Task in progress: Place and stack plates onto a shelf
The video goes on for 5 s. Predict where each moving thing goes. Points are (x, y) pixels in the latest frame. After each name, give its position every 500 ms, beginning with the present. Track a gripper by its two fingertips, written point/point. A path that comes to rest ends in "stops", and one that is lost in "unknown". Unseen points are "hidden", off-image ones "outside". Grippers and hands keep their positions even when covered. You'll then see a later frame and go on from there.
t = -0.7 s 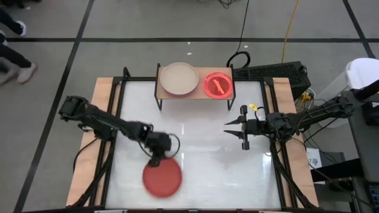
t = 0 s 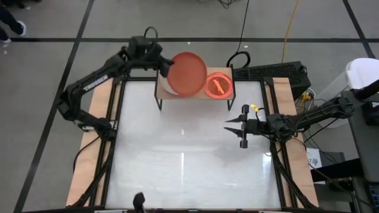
red plate: (187, 74) (183, 74) (181, 76) stops
robot's left gripper: (173, 63)/(174, 63) (173, 64)/(173, 65) (167, 63)/(169, 65) (161, 57)/(167, 62) (153, 76)/(155, 83) (152, 102)/(152, 106) (153, 109)/(153, 113) stops
robot's right gripper: (225, 127)/(225, 122) (225, 125)/(225, 120) (225, 125)/(225, 120) (225, 125)/(225, 120) (244, 114)/(245, 109) (243, 119)/(244, 114) (239, 123)/(240, 119) stops

